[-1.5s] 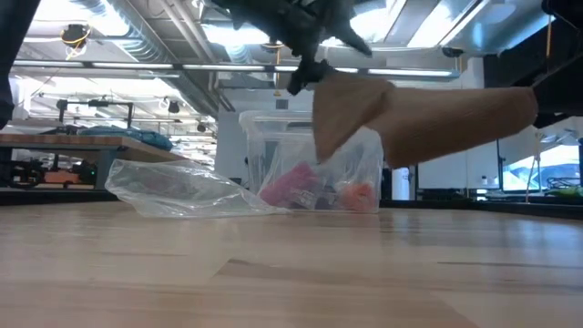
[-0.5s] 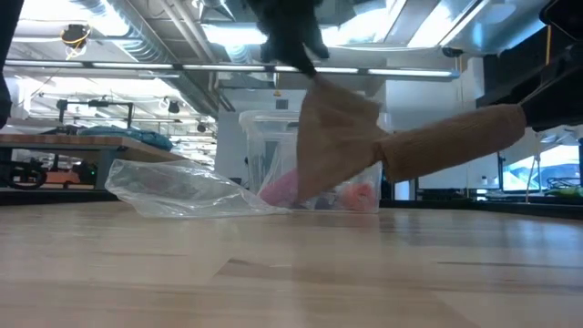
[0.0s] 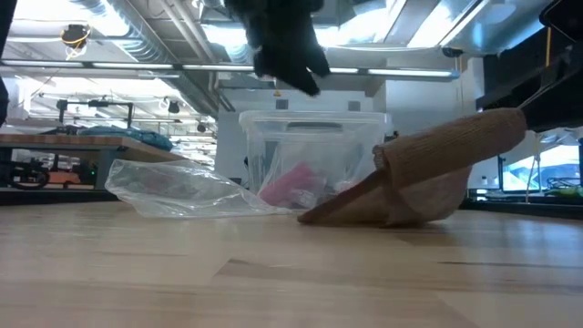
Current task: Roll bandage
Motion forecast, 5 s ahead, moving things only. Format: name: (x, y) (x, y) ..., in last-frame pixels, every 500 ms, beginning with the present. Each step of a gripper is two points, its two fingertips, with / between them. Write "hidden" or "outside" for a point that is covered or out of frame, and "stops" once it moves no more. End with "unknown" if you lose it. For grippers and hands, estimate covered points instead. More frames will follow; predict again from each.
brown elastic bandage: (424, 171) (421, 161) (417, 150) (433, 112) (473, 107) (491, 143) (486, 132) (497, 132) (482, 133) (487, 134) (476, 139)
robot's left gripper: (316, 93)/(325, 76) (346, 182)/(357, 191) (359, 159)/(359, 159) (353, 60)/(354, 60) (363, 72)/(373, 65) outside outside outside outside outside outside
robot's right gripper: (513, 111)/(513, 111) (512, 111)/(511, 111) (514, 110)/(514, 111) (558, 5)/(557, 6) outside outside outside outside outside outside outside

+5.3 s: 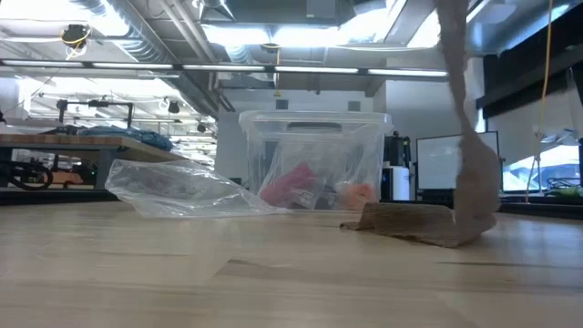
brown elastic bandage: (460, 150) (474, 126) (464, 122) (453, 120) (448, 120) (447, 120) (445, 120) (449, 118) (457, 120) stops
robot's right gripper: outside outside outside outside outside outside outside outside (556, 12)/(524, 34) (534, 33)/(502, 55) (519, 22)/(484, 46)

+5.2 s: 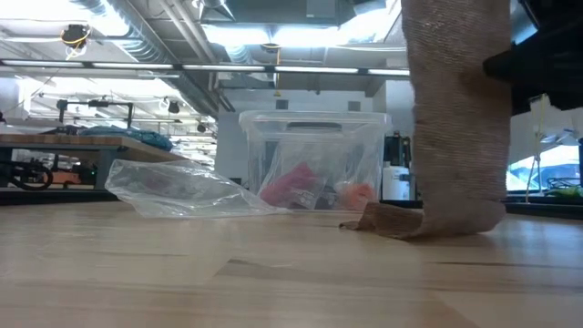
brown elastic bandage: (455, 120) (472, 102) hidden hidden hidden (470, 9) (440, 27) (437, 33) (443, 27) (449, 14) (457, 18)
robot's right gripper: (489, 50)/(459, 69) (505, 25)/(503, 26) outside outside outside outside/(396, 3) outside/(391, 8) outside/(391, 11) outside outside outside/(441, 14)

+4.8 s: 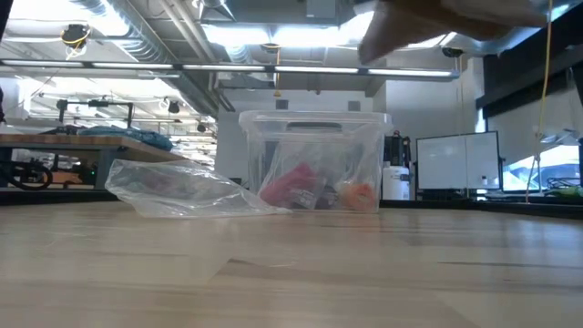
brown elastic bandage: (446, 13) (474, 26) (465, 35) (461, 39) (465, 37) (464, 37) (463, 38) (463, 38) (463, 36) (476, 19) (478, 11)
robot's right gripper: (424, 17)/(414, 34) outside/(465, 7) (567, 6)/(513, 48) outside/(537, 56) (558, 10)/(504, 54) outside/(501, 44) (535, 4)/(504, 32) (533, 4)/(505, 30) outside/(503, 18) outside outside

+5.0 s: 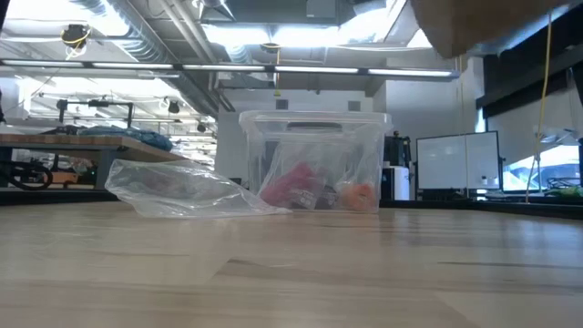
brown elastic bandage: (478, 11) (469, 23) (551, 100) (536, 106) (521, 113) (516, 109) (514, 103) (508, 44) (465, 22) hidden hidden
robot's right gripper: outside (461, 34)/(458, 39) (459, 19)/(448, 37) outside outside/(529, 9) outside/(514, 7) outside/(499, 0) outside outside outside outside

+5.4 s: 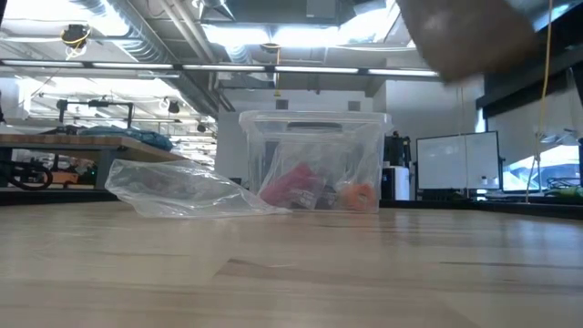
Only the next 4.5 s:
brown elastic bandage: (465, 29) (466, 56) (485, 82) (489, 98) (494, 100) (483, 94) hidden hidden (456, 3) (452, 3)
robot's right gripper: outside (441, 35)/(441, 35) (468, 12)/(451, 27) outside/(480, 15) (508, 35)/(477, 62) (478, 44)/(469, 52) outside outside outside outside

